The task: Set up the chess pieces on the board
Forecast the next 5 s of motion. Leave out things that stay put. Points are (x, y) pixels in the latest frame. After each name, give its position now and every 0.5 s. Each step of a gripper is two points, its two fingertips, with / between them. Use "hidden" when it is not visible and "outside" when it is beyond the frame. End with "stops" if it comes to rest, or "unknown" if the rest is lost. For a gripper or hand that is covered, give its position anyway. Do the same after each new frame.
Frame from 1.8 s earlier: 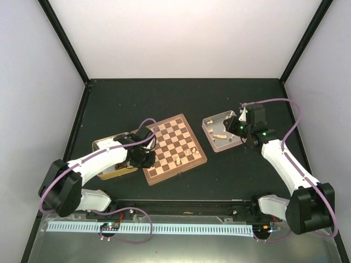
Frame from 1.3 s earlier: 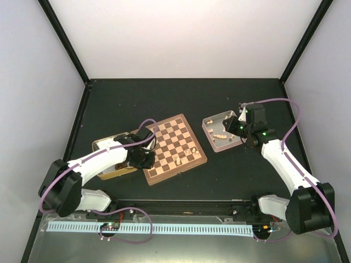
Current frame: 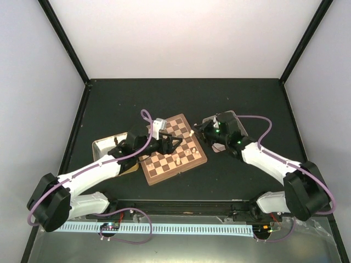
light wooden pawn: (191, 133) (183, 134) (181, 134) (179, 134) (174, 138) (169, 147) hidden hidden hidden (157, 164) (157, 164)
light wooden chess piece: hidden hidden hidden hidden hidden (197, 113) (204, 116) (206, 117) (206, 117) (203, 117) (185, 118)
left gripper: (182, 139)/(180, 144) (184, 138)/(182, 142) (182, 137)/(180, 141) (180, 136)/(178, 140) (175, 139)/(174, 143) (168, 149)/(166, 152) (160, 159)/(157, 161) (159, 162)/(155, 164) (160, 162)/(155, 162) (162, 154)/(155, 155) (166, 121)/(164, 126)
right gripper: (192, 128)/(194, 132) (183, 129)/(185, 134) (181, 129)/(183, 133) (179, 129)/(181, 133) (184, 124)/(186, 128) (197, 115)/(199, 118) (204, 119)/(205, 121) (205, 119)/(207, 122) (205, 119)/(207, 122) (202, 119)/(204, 122) (185, 119)/(184, 123)

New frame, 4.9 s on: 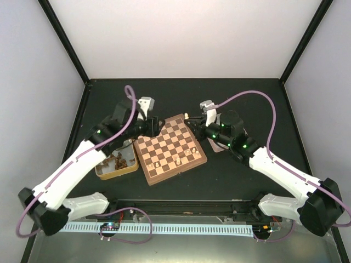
light wooden chess piece: (186, 116) (175, 127) (176, 129) (176, 130) hidden hidden hidden hidden hidden hidden hidden
left gripper: (165, 121)/(162, 127) (175, 120)/(172, 124) (177, 127)/(176, 130) (175, 134)/(173, 136) (170, 149)/(167, 151) (166, 164)/(163, 166) (166, 171)/(162, 172) stops
right gripper: (186, 118)/(185, 122) (177, 127)/(175, 131) (176, 126)/(175, 132) (181, 124)/(179, 132) (194, 119)/(194, 129) (203, 117)/(204, 128) stops

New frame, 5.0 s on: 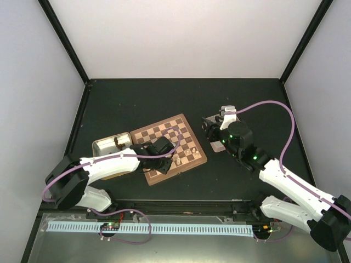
light wooden chess piece: hidden hidden hidden hidden (232, 131) (232, 131) (232, 131) (231, 132) (220, 113) (186, 120) (175, 129)
left gripper: (167, 169)/(164, 171) (167, 170)/(164, 171) (167, 170)/(164, 172) (166, 161)/(162, 164) (163, 139)/(160, 145) (158, 131)/(155, 140) (157, 132)/(153, 141) (159, 133)/(155, 142) (162, 132)/(158, 141) (171, 127)/(166, 134) (175, 125)/(172, 130)
right gripper: (202, 118)/(203, 128) (202, 118)/(203, 128) (202, 118)/(203, 128) (207, 117)/(208, 127) (219, 116)/(218, 126) (225, 120)/(226, 128) (227, 128)/(232, 130) (228, 130)/(233, 130) (219, 114)/(220, 117) (188, 122)/(186, 125) (176, 128)/(175, 132)

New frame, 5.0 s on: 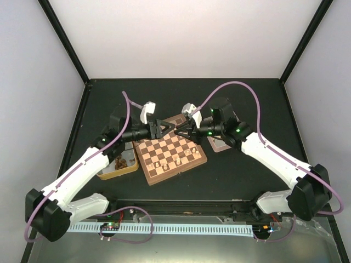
light wooden chess piece: (175, 129) (173, 128) (171, 124) (170, 119) (169, 114) (167, 113) (167, 116) (145, 120) (141, 121) (139, 122) (138, 122)
left gripper: (175, 125)/(172, 130) (174, 126)/(172, 129) (171, 121)/(169, 124) (167, 115)/(166, 119) (164, 109)/(162, 114) (163, 108)/(162, 113) (163, 112)/(163, 116) (144, 118)/(144, 122) (141, 118)/(140, 123) (138, 119)/(138, 123) (138, 119)/(137, 123)
right gripper: (176, 128)/(175, 132) (174, 127)/(171, 133) (174, 122)/(172, 128) (174, 117)/(173, 123) (174, 112)/(175, 117) (172, 113)/(172, 118) (171, 114)/(172, 118) (179, 124)/(180, 128) (180, 137)/(179, 140) (181, 150)/(178, 151) (181, 153)/(177, 155)

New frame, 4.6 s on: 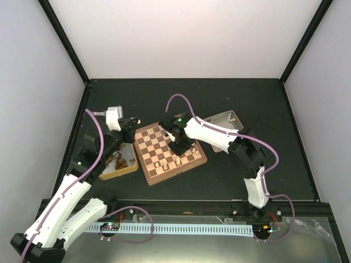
left gripper: (138, 119)/(137, 123) (138, 119)/(137, 123) (138, 119)/(137, 123) (138, 119)/(137, 123) (138, 119)/(137, 123) (138, 119)/(137, 123) (138, 119)/(138, 123) (139, 119)/(138, 124) (142, 122)/(142, 126) (150, 128)/(149, 132) (157, 135)/(156, 139)
right gripper: (181, 153)/(178, 155) (181, 153)/(177, 155) (181, 153)/(177, 155) (180, 157)/(176, 159) (180, 159)/(175, 160) (180, 160)/(175, 161) (180, 160)/(175, 161) (180, 160)/(175, 161) (181, 154)/(181, 157) (187, 151)/(190, 155) (192, 154)/(195, 158)

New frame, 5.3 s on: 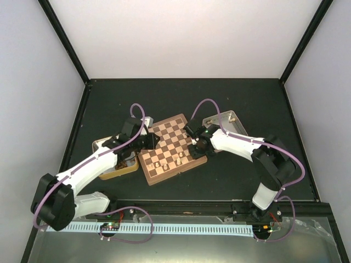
left gripper: (160, 138)/(159, 141) (160, 143)/(159, 147) (162, 147)/(161, 151) (163, 147)/(161, 151) (163, 145)/(162, 149) (164, 146)/(162, 150) (165, 148)/(162, 152) (180, 153)/(177, 156) (186, 159)/(183, 162) (189, 162)/(185, 164) (189, 162)/(185, 164)
right gripper: (192, 155)/(195, 158) (192, 156)/(196, 159) (191, 151)/(194, 155) (191, 148)/(194, 153) (192, 147)/(194, 151) (193, 147)/(195, 151) (196, 146)/(198, 150) (217, 138)/(217, 144) stops

